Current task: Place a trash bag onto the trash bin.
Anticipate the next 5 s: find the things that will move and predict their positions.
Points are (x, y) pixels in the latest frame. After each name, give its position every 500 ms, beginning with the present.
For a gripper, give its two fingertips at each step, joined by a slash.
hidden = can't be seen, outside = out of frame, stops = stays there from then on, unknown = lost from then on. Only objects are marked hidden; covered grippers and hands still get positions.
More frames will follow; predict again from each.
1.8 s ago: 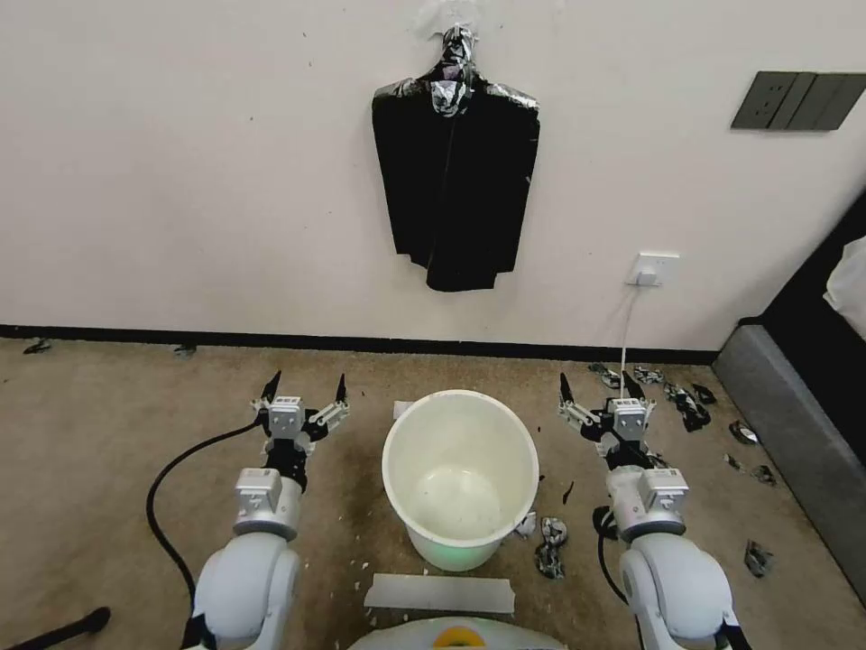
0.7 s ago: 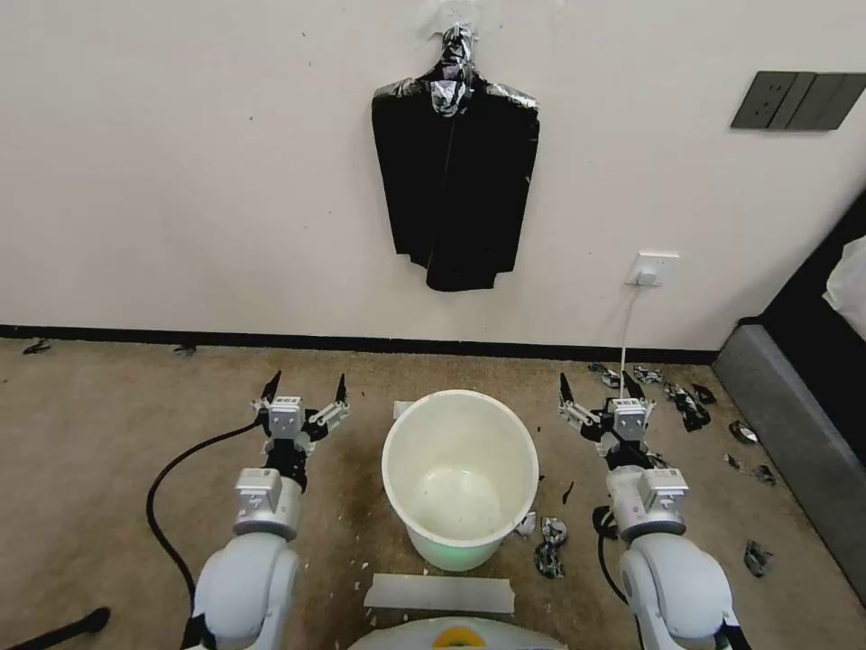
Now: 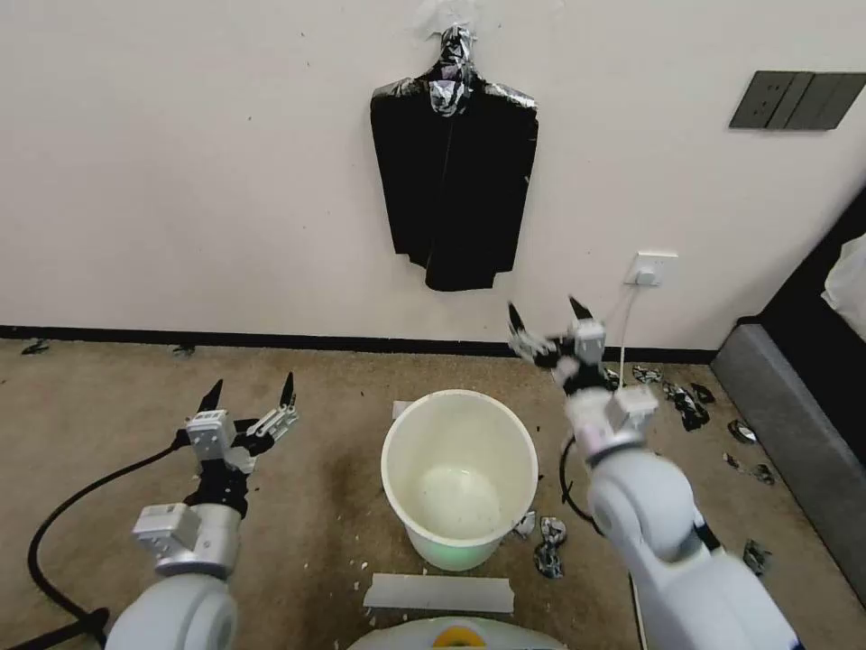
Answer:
robot's left gripper: (224, 386)/(292, 378) (224, 378)/(294, 375) (218, 387)/(289, 381) (220, 392)/(290, 385) (222, 400)/(291, 391) (223, 404)/(292, 396) (223, 403)/(292, 394) (223, 402)/(293, 392) (223, 401)/(293, 391) (226, 390)/(297, 384) (262, 299)/(328, 318)
robot's right gripper: (572, 301)/(511, 307) (519, 159)/(458, 157) (477, 112)/(419, 92) (479, 113)/(429, 84) (474, 109)/(427, 69) (467, 101)/(449, 84) (450, 99)/(450, 99) (452, 125)/(452, 124) (449, 185)/(449, 185) (448, 248)/(448, 248) (444, 257)/(443, 257)

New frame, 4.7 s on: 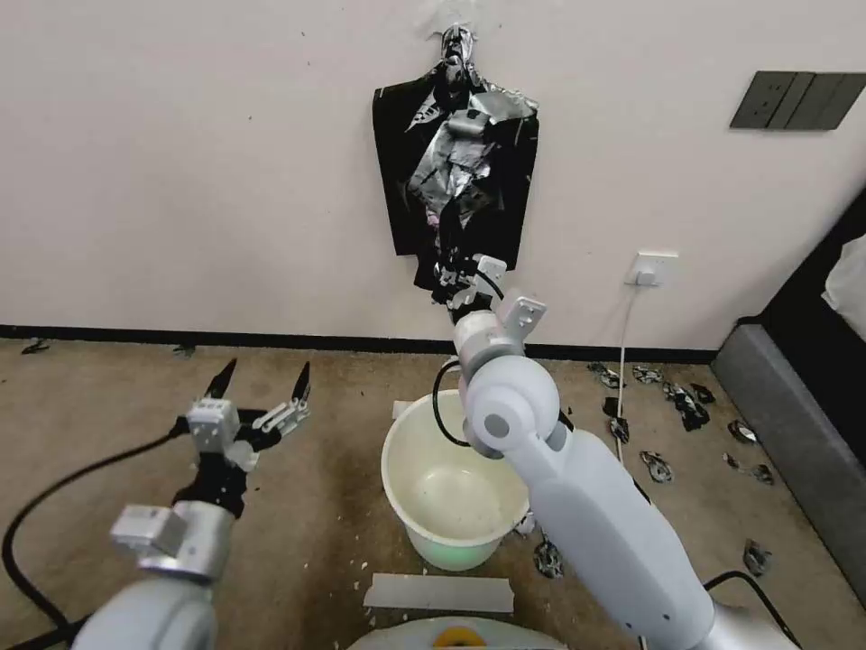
robot's left gripper: (238, 366)/(308, 368) (278, 228)/(335, 254) (361, 158)/(410, 187) (396, 166)/(441, 202) (398, 163)/(432, 189) (418, 161)/(426, 167) (412, 159)/(412, 159) (404, 162)/(405, 162) (402, 158)/(403, 158) (399, 162)/(399, 162) (395, 164)/(395, 164)
robot's right gripper: (446, 262)/(446, 262) (440, 251)/(439, 251) (430, 242)/(430, 242) (434, 239)/(434, 239) (434, 238)/(434, 238) (436, 236)/(436, 236) (447, 237)/(435, 235) (521, 173)/(462, 180) (478, 149)/(405, 178) (497, 152)/(439, 174) (479, 150)/(453, 159)

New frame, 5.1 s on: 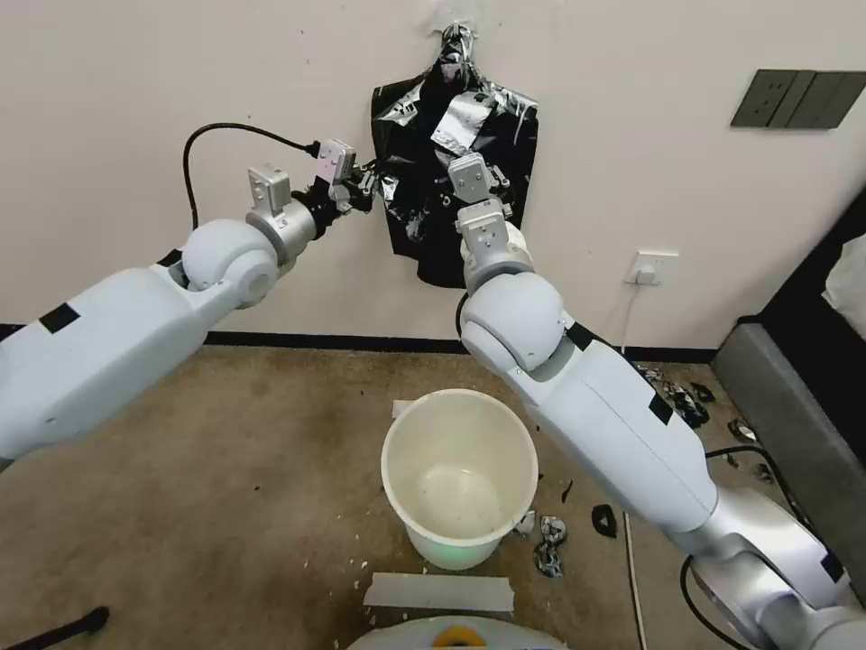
black plastic trash bag: (453, 173) (451, 197) (448, 220) (445, 244) (441, 300) (443, 344) (456, 371) (468, 374) (471, 393) (474, 413) (470, 458)
robot's left gripper: (394, 163)/(394, 163) (398, 168)/(398, 168) (382, 221)/(382, 221) (380, 226)/(380, 226) (367, 274)/(367, 274) (369, 328)/(369, 328) (405, 358)/(405, 358) (439, 371)/(439, 371) (449, 380)/(449, 380) (447, 422)/(447, 422) (410, 474)/(410, 474)
robot's right gripper: (475, 152)/(456, 158) (468, 162)/(468, 162) (475, 211)/(475, 211) (509, 237)/(509, 238) (518, 264)/(518, 265) (530, 319)/(530, 319) (534, 344)/(533, 344) (538, 349)/(538, 349) (536, 377)/(536, 377) (535, 407)/(535, 407) (544, 460)/(544, 460)

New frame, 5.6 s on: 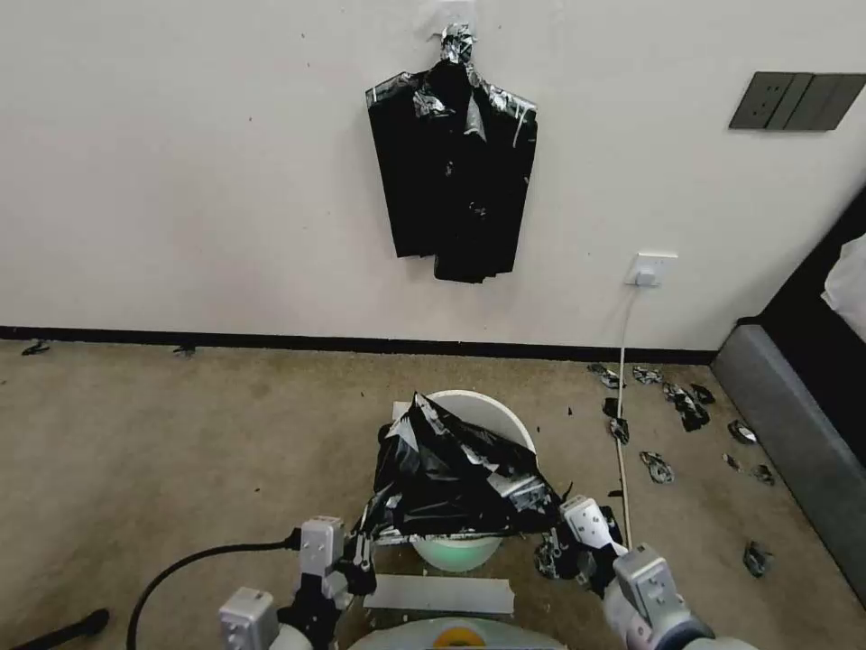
black plastic trash bag: (459, 478) (457, 497) (461, 508) (463, 511) (464, 514) (465, 518) stops
robot's left gripper: (382, 511)/(382, 511) (382, 534)/(382, 534) (384, 536)/(384, 536) (380, 529)/(380, 529) (369, 527)/(388, 529) (339, 531)/(389, 548) (330, 533)/(385, 567) (324, 487)/(376, 537) (204, 389)/(279, 412) (226, 412)/(296, 411) (239, 423)/(307, 424)
robot's right gripper: (546, 500)/(546, 500) (543, 512)/(543, 512) (545, 515)/(544, 515) (547, 515)/(547, 515) (556, 511)/(537, 522) (570, 510)/(523, 545) (569, 508)/(515, 553) (548, 481)/(490, 526) (494, 355)/(454, 405) (477, 368)/(457, 418) (478, 384)/(466, 421)

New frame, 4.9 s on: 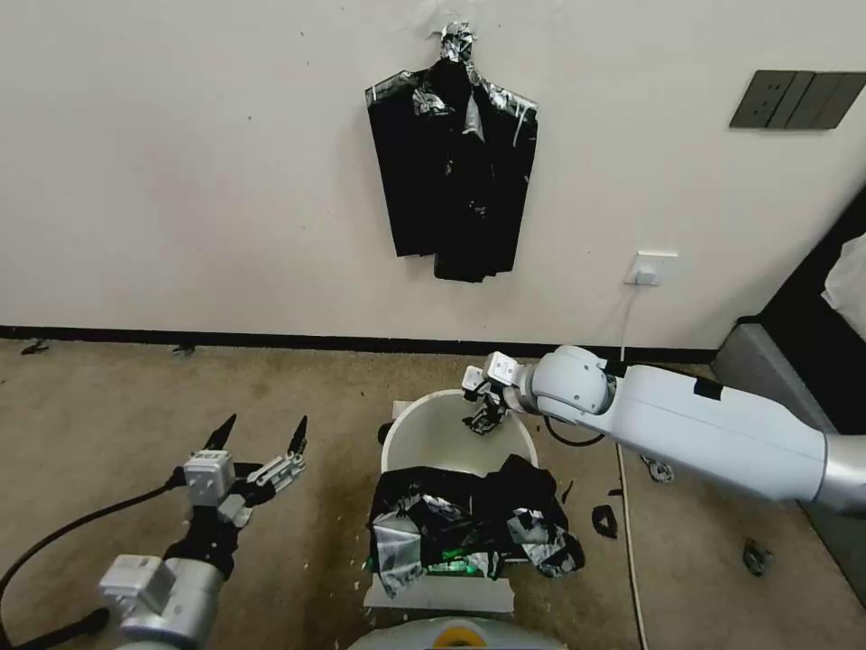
black plastic trash bag: (470, 523) (454, 527) (438, 531) (422, 507) (406, 482) (392, 466) (390, 478) stops
white and pale green trash bin: (460, 478) (451, 479) (442, 481) (443, 470) (443, 459) (443, 453) (440, 464) stops
robot's left gripper: (237, 421)/(306, 422) (244, 428)/(312, 429) (246, 430)/(314, 430) (250, 436)/(317, 436) (247, 434)/(315, 434) (245, 430)/(313, 430) (252, 435)/(320, 435) (251, 431)/(320, 432) (204, 419)/(278, 411) (168, 417)/(246, 404) (183, 425)/(260, 412)
robot's right gripper: (480, 379)/(465, 422) (467, 396)/(462, 412) (471, 406)/(466, 414) (485, 425)/(483, 425) (503, 437)/(500, 436) (513, 442)/(510, 441) (506, 455)/(503, 454) (509, 454)/(485, 448) (494, 371)/(440, 379) (400, 420)/(335, 439) (398, 427)/(337, 445)

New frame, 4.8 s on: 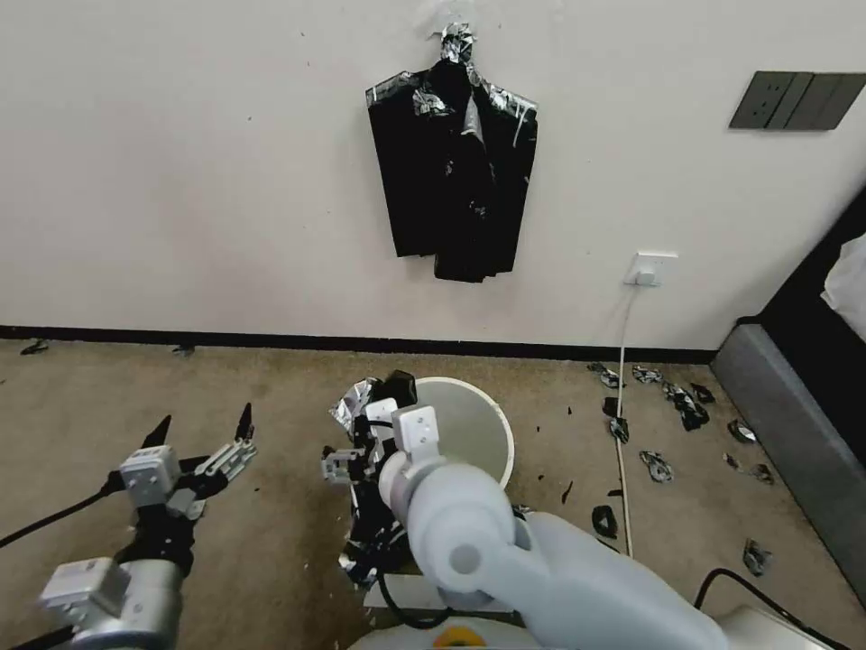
black plastic trash bag: (386, 477) (386, 477) (387, 478) (387, 477) (386, 468) (390, 467) (390, 468) (383, 466) (376, 464) (378, 454) (385, 439)
white and pale green trash bin: (437, 463) (437, 463) (437, 463) (437, 463) (437, 463) (437, 463) (436, 463) (433, 462) (429, 461) (424, 461) (418, 461)
robot's left gripper: (173, 423)/(251, 410) (188, 425)/(263, 413) (194, 426)/(269, 414) (243, 435)/(309, 431) (302, 442)/(353, 439) (340, 426)/(385, 422) (354, 430)/(394, 427) (366, 441)/(393, 439) (377, 434)/(381, 434) (360, 418)/(364, 418) (347, 424)/(351, 424)
robot's right gripper: (392, 429)/(329, 448) (395, 426)/(348, 440) (389, 431)/(375, 435) (389, 422)/(389, 422) (384, 413)/(384, 413) (392, 420)/(391, 420) (395, 425)/(395, 425) (400, 426)/(400, 426) (398, 427)/(398, 427) (409, 404)/(409, 404) (435, 376)/(434, 376)

